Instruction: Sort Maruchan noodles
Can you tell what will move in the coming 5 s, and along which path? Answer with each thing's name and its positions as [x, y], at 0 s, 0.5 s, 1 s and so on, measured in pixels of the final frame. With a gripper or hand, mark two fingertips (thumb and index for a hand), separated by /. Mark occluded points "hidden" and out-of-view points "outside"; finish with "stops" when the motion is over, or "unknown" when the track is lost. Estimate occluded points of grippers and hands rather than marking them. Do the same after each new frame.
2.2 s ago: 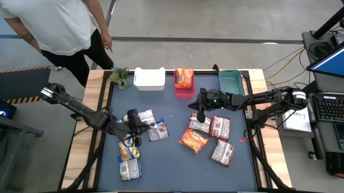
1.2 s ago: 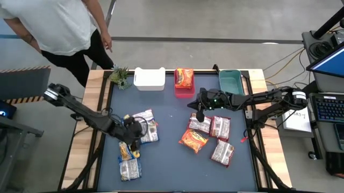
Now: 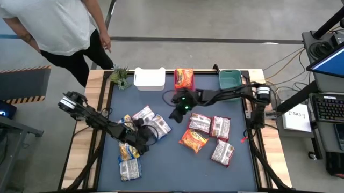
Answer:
blue and white noodle packet: [159, 127] [159, 127] [160, 127] [160, 128] [160, 129] [164, 126] [188, 106] [212, 86] [226, 76] [227, 81] [227, 84]
hand on the right: [104, 47]/[111, 53] [102, 48]/[108, 53] [100, 48]/[106, 53] [97, 49]/[103, 54] [94, 50]/[100, 54] [92, 51]/[99, 55] [95, 50]/[101, 55] [98, 50]/[104, 55] [101, 49]/[106, 54] [103, 49]/[108, 54] [113, 44]/[119, 47]
robot's left gripper: [152, 134]/[152, 134] [150, 138]/[150, 138] [153, 134]/[153, 134] [154, 134]/[154, 134] [154, 134]/[154, 134] [154, 134]/[154, 134] [149, 129]/[149, 129] [150, 117]/[150, 118] [152, 118]/[152, 118] stops
robot's right gripper: [169, 118]/[170, 116] [164, 124]/[167, 119] [163, 124]/[165, 119] [161, 127]/[162, 122] [159, 130]/[159, 126] [159, 129]/[159, 128] [164, 121]/[164, 119] [204, 68]/[206, 66] [229, 72]/[231, 71] [228, 77]/[230, 76] [225, 79]/[228, 77]

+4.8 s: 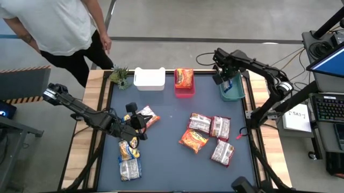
orange and white noodle packet: [147, 118] [147, 118] [147, 118] [147, 118] [147, 118] [147, 118] [147, 118] [147, 116] [151, 115] [159, 120] [158, 120]
hand on the left: outside outside outside outside outside [26, 41]/[29, 46] [3, 38]/[1, 42] [47, 29]/[47, 38] [58, 65]/[61, 71] [56, 66]/[57, 70] [60, 79]/[63, 84]
hand on the right: [104, 49]/[109, 54] [122, 41]/[131, 41] [118, 45]/[129, 44] [99, 50]/[103, 57] [127, 30]/[134, 33] [134, 23]/[143, 26] [109, 38]/[118, 44] [101, 46]/[111, 52] [114, 44]/[121, 50] [104, 44]/[110, 48] [97, 45]/[104, 48]
robot's left gripper: [152, 116]/[152, 116] [152, 116]/[152, 116] [152, 116]/[152, 116] [152, 116]/[152, 116] [151, 116]/[151, 116] [146, 123]/[147, 124] [143, 115]/[145, 120] [144, 116]/[145, 117] [150, 116]/[150, 116] [154, 117]/[154, 117] [147, 122]/[147, 122]
robot's right gripper: [226, 79]/[229, 78] [224, 79]/[227, 77] [216, 79]/[219, 78] [216, 79]/[219, 77] [210, 81]/[212, 79] [197, 98]/[198, 96] [193, 104]/[194, 102] [193, 105]/[194, 102] [193, 105]/[194, 102] [193, 105]/[194, 103] [179, 109]/[180, 107]

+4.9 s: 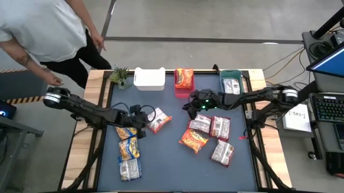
orange and white noodle packet: [159, 120] [158, 120] [159, 120] [160, 119] [162, 119] [163, 116] [169, 103] [182, 80] [183, 81] [184, 83] [184, 84]
hand on the left: [61, 80]/[63, 84] [58, 77]/[60, 81] [72, 62]/[73, 66] [81, 50]/[80, 54] [90, 47]/[89, 51] [120, 31]/[123, 37] [136, 14]/[140, 21] [124, 13]/[124, 18] outside outside outside
hand on the right: [98, 47]/[105, 50] [92, 38]/[99, 39] [93, 23]/[100, 25] [95, 15]/[102, 17] [97, 15]/[103, 17] outside outside outside outside [219, 190]/[211, 179] outside
robot's left gripper: [149, 122]/[149, 122] [148, 123]/[148, 123] [152, 124]/[152, 124] [154, 125]/[154, 125] [155, 125]/[155, 125] [152, 124]/[152, 124] [152, 115]/[152, 115] [149, 107]/[149, 107] stops
robot's right gripper: [182, 108]/[183, 107] [168, 114]/[171, 111] [166, 119]/[170, 113] [162, 122]/[166, 117] [160, 122]/[163, 119] [161, 120]/[162, 118] [171, 104]/[172, 101] [186, 83]/[186, 79] [186, 86]/[186, 83] [186, 85]/[186, 79] [190, 74]/[191, 66]

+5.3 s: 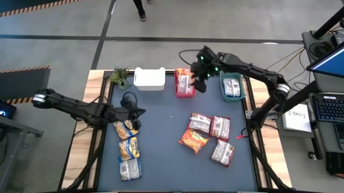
blue and yellow noodle packet: [126, 129] [126, 129] [142, 125] [166, 120] [171, 119] stops
robot's left gripper: [145, 111]/[145, 111] [125, 124]/[125, 124] [148, 121]/[148, 121] [158, 124]/[158, 124] [164, 119]/[164, 119] [165, 119]/[165, 119] [164, 119]/[164, 119] [163, 119]/[163, 119] [162, 122]/[162, 122] stops
robot's right gripper: [190, 86]/[191, 80] [189, 108]/[189, 102] [187, 107]/[187, 102] [184, 112]/[187, 109] [179, 113]/[182, 109] [178, 113]/[180, 110] [176, 115]/[181, 110] [173, 117]/[178, 112] [172, 118]/[176, 113] [170, 120]/[173, 115] [169, 119]/[172, 116]

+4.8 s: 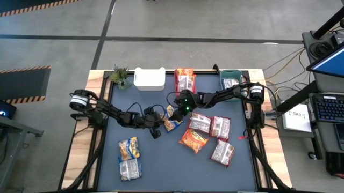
blue and yellow noodle packet: [171, 119] [171, 119] [170, 117] [175, 110] [195, 84] [216, 76] [226, 81] [229, 84] [231, 85] stops
robot's left gripper: [163, 123]/[163, 123] [164, 123]/[164, 123] [163, 121]/[163, 121] [161, 112]/[161, 112] [148, 91]/[148, 91] [145, 70]/[145, 70] [157, 71]/[157, 71] [159, 76]/[159, 76] [162, 87]/[162, 87] [167, 102]/[167, 102] [169, 116]/[169, 116]
robot's right gripper: [169, 119]/[172, 115] [170, 118]/[171, 116] [169, 116]/[170, 115] [174, 111]/[175, 110] [196, 82]/[197, 81] [217, 76]/[219, 76] [230, 81]/[232, 81] [225, 82]/[228, 81] [228, 81]/[233, 80] [223, 82]/[227, 81] [206, 120]/[207, 118]

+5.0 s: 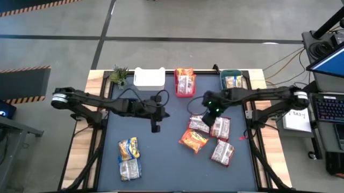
dark red and white noodle packet: [200, 123] [189, 125] [181, 125] stops
robot's left gripper: [169, 116]/[169, 116] [166, 121]/[166, 121] [163, 121]/[163, 121] [167, 123]/[167, 124] [168, 122]/[169, 127] [167, 123]/[168, 128] [167, 124]/[168, 128] [167, 124]/[168, 128] [170, 126]/[170, 129] [166, 124]/[167, 128] [166, 122]/[167, 125]
robot's right gripper: [206, 121]/[207, 119] [197, 121]/[197, 121] [190, 116]/[190, 116] [193, 120]/[193, 120] [190, 119]/[190, 118] [190, 117]/[190, 115] stops

